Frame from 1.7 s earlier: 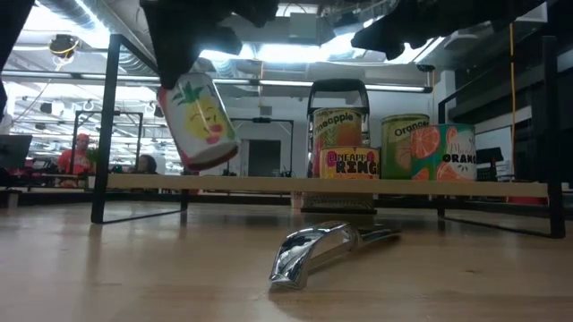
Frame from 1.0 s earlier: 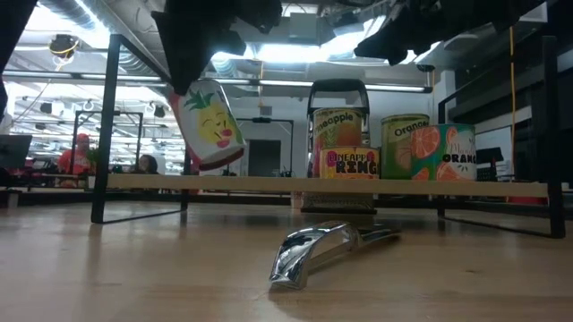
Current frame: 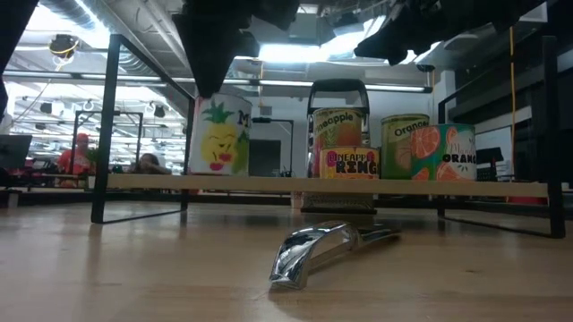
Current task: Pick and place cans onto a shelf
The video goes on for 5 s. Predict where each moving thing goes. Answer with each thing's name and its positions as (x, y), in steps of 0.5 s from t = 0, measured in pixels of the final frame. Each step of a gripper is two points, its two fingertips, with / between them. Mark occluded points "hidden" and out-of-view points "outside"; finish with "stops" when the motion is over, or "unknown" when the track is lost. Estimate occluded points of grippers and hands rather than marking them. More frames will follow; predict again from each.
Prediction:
mixed fruit can: (220, 135) (221, 136) (222, 137) (222, 137) (222, 137) (223, 137) (222, 136) (222, 135) (231, 136) (240, 136) (243, 136)
robot's left gripper: (212, 99)/(209, 97) (226, 89)/(222, 86) (212, 25)/(211, 23) (181, 80)/(181, 80) (186, 114)/(186, 114) (198, 110)/(198, 110) (199, 109)/(199, 110) (199, 109)/(199, 109) (210, 110)/(210, 110) (201, 114)/(201, 114) (230, 110)/(230, 110)
robot's right gripper: (358, 47)/(354, 52) (357, 44)/(353, 49) outside/(336, 5) (280, 40)/(278, 47) (248, 94)/(248, 98) (250, 107)/(250, 110) (249, 101)/(248, 106) (249, 95)/(247, 100) (264, 86)/(260, 92) (267, 71)/(263, 77) (265, 112)/(265, 112)

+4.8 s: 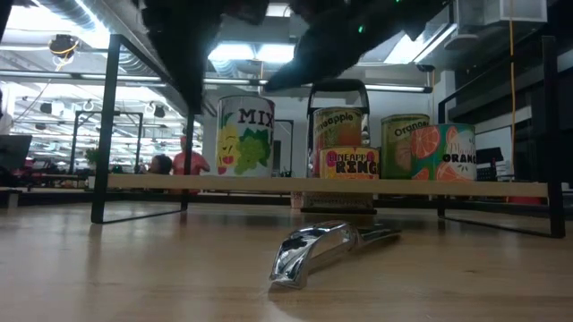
mixed fruit can: (245, 137) (240, 136) (234, 134) (229, 133) (231, 134) (232, 135) (233, 136) (233, 136) (233, 136) (233, 136) (246, 135)
robot's left gripper: (202, 114)/(202, 114) (222, 114)/(222, 114) (205, 115)/(204, 115) (204, 115)/(204, 115) (199, 115)/(199, 116) (189, 96)/(189, 96) (226, 69)/(226, 65) (240, 70)/(242, 65) (237, 93)/(238, 91) (236, 107)/(237, 106) (246, 108)/(246, 108)
robot's right gripper: (265, 85)/(264, 87) (263, 112)/(262, 113) (265, 107)/(262, 109) (265, 106)/(262, 108) (265, 109)/(263, 110) (267, 104)/(265, 105) (301, 65)/(298, 68) (322, 57)/(317, 61) (371, 51)/(363, 55) (412, 2)/(403, 8) outside

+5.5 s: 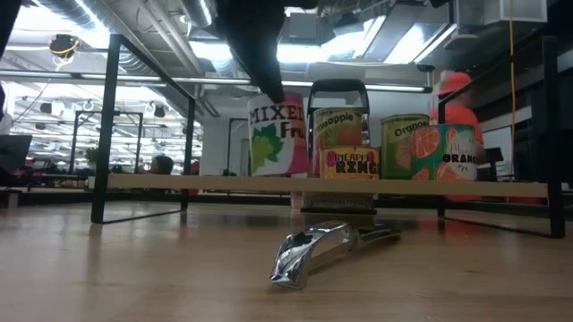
robot's left gripper: (280, 100)/(280, 100) (279, 102)/(279, 101) (282, 101)/(283, 100) (283, 51)/(283, 48) (250, 29)/(249, 27) (237, 62)/(236, 60) (237, 62)/(236, 60) (237, 55)/(236, 53) stops

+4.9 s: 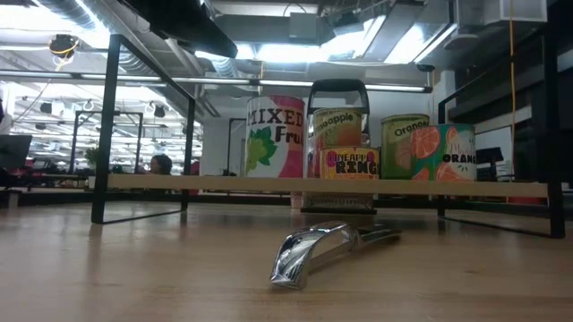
green fruit can: hidden hidden hidden hidden hidden (329, 4) (302, 27) (277, 86) (279, 124) (284, 133) (282, 132)
robot's left gripper: (238, 52)/(236, 49) (238, 52)/(236, 49) (238, 52)/(236, 49) (238, 52)/(236, 49) (238, 52)/(236, 49) (238, 52)/(236, 50) (234, 30)/(233, 27) (203, 19)/(201, 16) (199, 20)/(197, 17) stops
robot's right gripper: outside outside outside outside outside outside outside (299, 62)/(299, 62) (303, 108)/(303, 108) (309, 114)/(309, 114) (302, 108)/(302, 108)

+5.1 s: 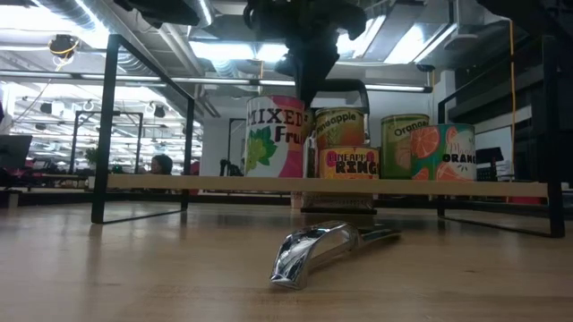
robot's right gripper: (303, 107)/(302, 107) (300, 106)/(299, 106) (299, 106)/(298, 107) (295, 105)/(293, 106) (291, 103)/(288, 106) (285, 103)/(282, 105) (268, 106)/(267, 107) (267, 103)/(266, 105) (265, 115)/(264, 117) (267, 116)/(267, 116) (286, 125)/(286, 125)

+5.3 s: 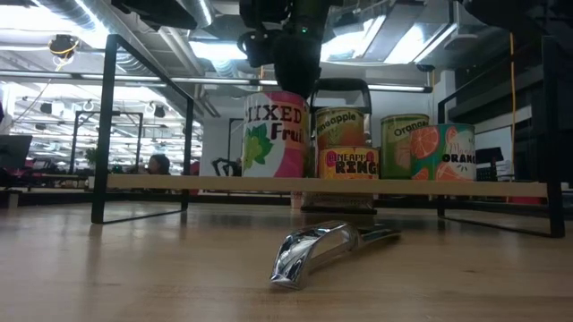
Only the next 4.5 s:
robot's right gripper: (286, 124)/(286, 124) (283, 109)/(283, 109) (284, 112)/(284, 112) (283, 115)/(283, 116) (283, 115)/(283, 116) (283, 115)/(283, 116) (281, 114)/(283, 116) (287, 81)/(287, 84) (319, 41)/(318, 47) (340, 25)/(340, 30)

